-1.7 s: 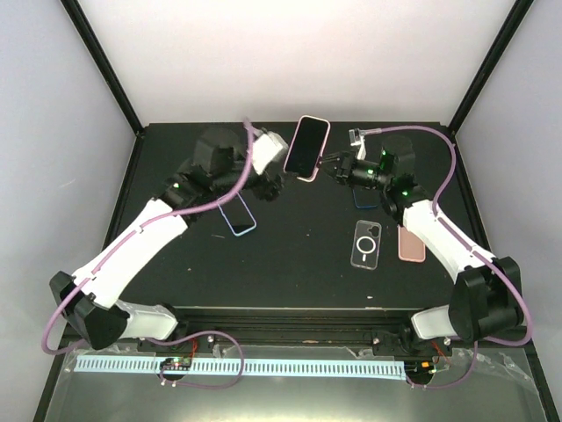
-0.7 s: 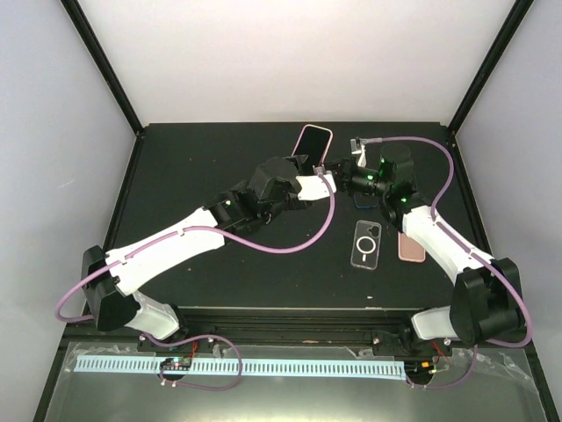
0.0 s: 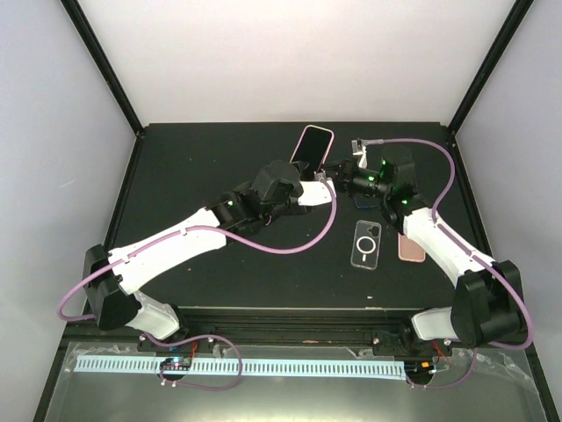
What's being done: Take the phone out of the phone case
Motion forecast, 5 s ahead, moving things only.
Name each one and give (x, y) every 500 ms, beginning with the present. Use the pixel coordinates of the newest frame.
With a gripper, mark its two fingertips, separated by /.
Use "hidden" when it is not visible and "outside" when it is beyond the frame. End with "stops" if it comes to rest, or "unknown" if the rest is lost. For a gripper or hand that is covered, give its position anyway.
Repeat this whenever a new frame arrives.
magenta phone with black screen: (310, 153) (311, 154) (312, 155) (312, 155) (313, 156) (315, 158) (316, 159) (318, 159) (320, 157) stops
pale pink-beige phone case: (311, 154) (311, 155) (312, 156) (312, 156) (313, 156) (315, 158) (317, 160) (318, 160) (320, 158) stops
left gripper: (306, 163)/(310, 172) (307, 165)/(310, 173) (307, 167)/(311, 174) (306, 163)/(310, 171) (307, 161)/(311, 171) (310, 169)/(313, 176) (311, 174)/(315, 179) (310, 173)/(315, 179) (309, 168)/(315, 174) (310, 161)/(315, 170) (311, 160)/(316, 168)

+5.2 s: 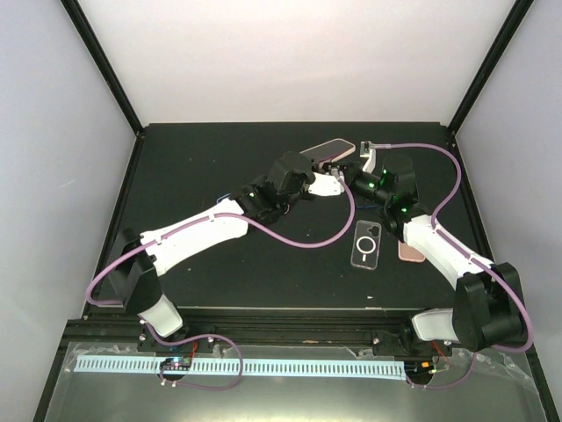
magenta phone with black screen: (322, 154) (323, 154) (323, 156) (321, 156) (256, 85) (280, 134) (297, 170) (299, 178) (303, 188) (305, 195) (305, 201)
pale pink-beige phone case: (323, 156) (324, 156) (324, 157) (322, 158) (258, 86) (282, 135) (299, 171) (301, 179) (304, 189) (307, 196) (307, 202)
left gripper: (311, 160)/(316, 168) (312, 158)/(316, 167) (312, 158)/(316, 166) (309, 157)/(314, 166) (249, 93)/(256, 99) (269, 139)/(276, 145) (288, 172)/(295, 178) (294, 181)/(301, 185) (298, 190)/(305, 194) (300, 197)/(308, 201) (302, 202)/(309, 206)
right gripper: (324, 163)/(327, 170) (324, 162)/(327, 170) (325, 162)/(327, 171) (327, 161)/(328, 172) (330, 194)/(334, 203) (318, 154)/(323, 165) (314, 170)/(317, 179) (319, 185)/(320, 194) (320, 191)/(323, 201) (321, 197)/(324, 206) (321, 202)/(323, 211)

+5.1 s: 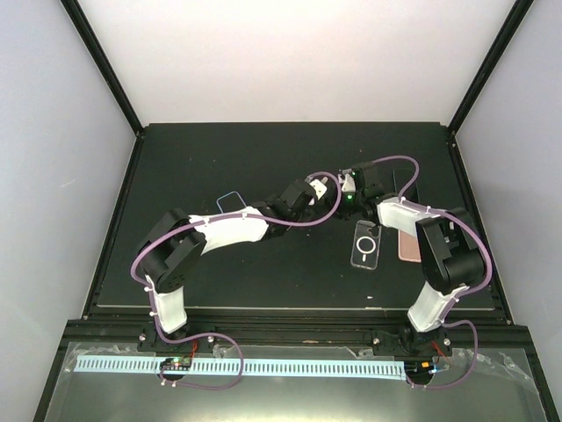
magenta phone with black screen: (306, 202) (306, 206) (308, 205) (310, 203) (313, 195) (274, 161) (272, 167) (274, 169) (275, 174) (275, 180) (270, 186)
pale pink-beige phone case: (307, 203) (308, 207) (310, 206) (312, 204) (317, 199) (316, 188) (320, 181) (327, 182) (327, 189) stops
left gripper: (302, 203)/(309, 207) (303, 207)/(310, 211) (304, 206)/(311, 210) (305, 203)/(312, 208) (305, 196)/(312, 202) (262, 168)/(269, 173) (259, 174)/(266, 179) (261, 175)/(268, 181) (261, 179)/(268, 185) (261, 185)/(268, 190) (258, 190)/(265, 195)
right gripper: (321, 203)/(323, 212) (321, 206)/(323, 213) (322, 203)/(324, 210) (322, 201)/(325, 207) (321, 198)/(324, 202) (317, 186)/(322, 190) (322, 178)/(326, 182) (328, 180)/(333, 183) (328, 185)/(333, 189) (328, 183)/(332, 187) (330, 180)/(333, 185)

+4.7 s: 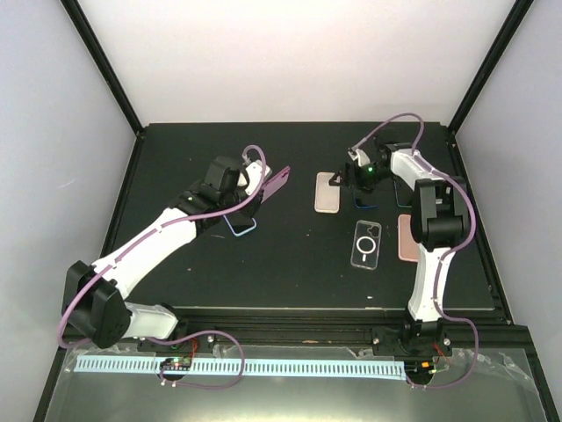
magenta phone with black screen: (270, 187) (270, 185) (270, 183) (271, 183) (271, 182) (271, 182) (271, 182) (271, 182) (273, 180) (279, 163) (293, 156)
pale pink-beige phone case: (328, 193) (328, 193) (328, 193) (330, 199) (334, 208) (336, 217) (329, 230) (322, 243) stops
left gripper: (257, 191)/(264, 196) (259, 189)/(266, 195) (260, 188)/(267, 193) (261, 187)/(268, 192) (261, 187)/(268, 192) (262, 186)/(269, 192) (262, 186)/(269, 192) (262, 186)/(269, 192) (262, 186)/(269, 191) (267, 173)/(273, 179) (279, 173)/(286, 177)
right gripper: (329, 180)/(332, 185) (331, 180)/(333, 185) (332, 179)/(335, 185) (336, 188)/(339, 194) (340, 201)/(344, 206) (344, 214)/(347, 218) (337, 227)/(340, 231) (328, 232)/(332, 238) (310, 201)/(317, 207) (303, 169)/(310, 179) (297, 158)/(305, 170)

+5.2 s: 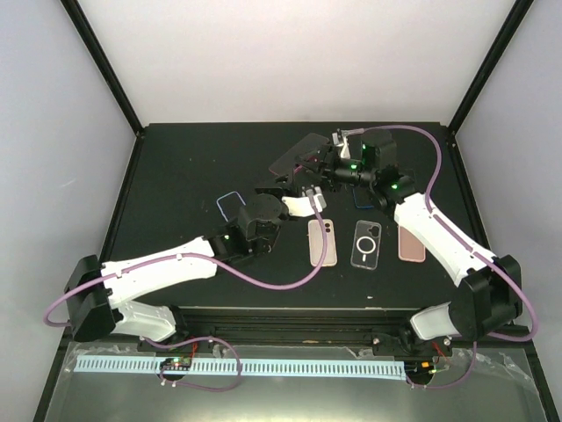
magenta phone with black screen: (299, 156) (304, 160) (313, 162) (314, 170) (312, 184) (320, 187) stops
left gripper: (284, 175)/(292, 178) (291, 182)/(300, 180) (283, 163)/(294, 187) (254, 154)/(270, 188) (232, 172)/(249, 180) (230, 189)/(249, 181) (229, 195)/(249, 186) (228, 205)/(242, 186) (235, 219)/(238, 198) (239, 223)/(240, 202) (242, 224)/(246, 202)
right gripper: (296, 158)/(303, 170) (301, 162)/(305, 171) (311, 165)/(316, 173) (314, 174)/(320, 180) (315, 185)/(320, 189) (322, 186)/(327, 189) (322, 187)/(327, 192) (326, 181)/(333, 190) (326, 175)/(332, 183) (331, 173)/(334, 180) (331, 176)/(334, 183)

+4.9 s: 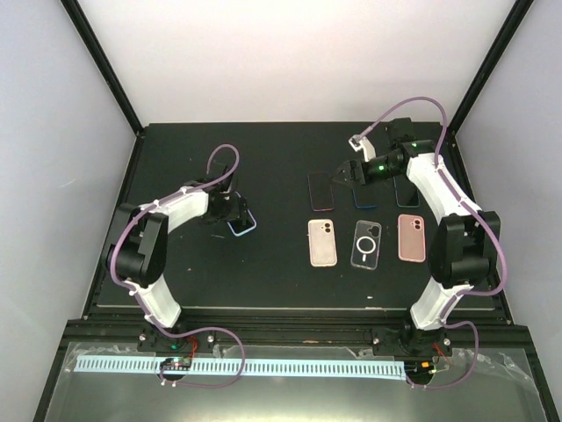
phone in light blue case: (236, 214) (242, 211) (252, 208) (261, 205) (263, 204) (256, 208) (253, 209) (249, 211) stops
left gripper: (241, 224)/(243, 201) (246, 223)/(254, 203) (256, 219)/(263, 197) (265, 213)/(274, 192) (267, 209)/(280, 194) (261, 211)/(275, 198) (257, 212)/(272, 199) (252, 209)/(265, 193) (250, 217)/(263, 200) stops
right gripper: (331, 175)/(334, 182) (333, 177)/(334, 184) (333, 177)/(335, 184) (333, 177)/(335, 184) (334, 176)/(336, 183) (337, 162)/(342, 170) (339, 143)/(347, 153) (333, 143)/(341, 150) (332, 149)/(339, 156) stops

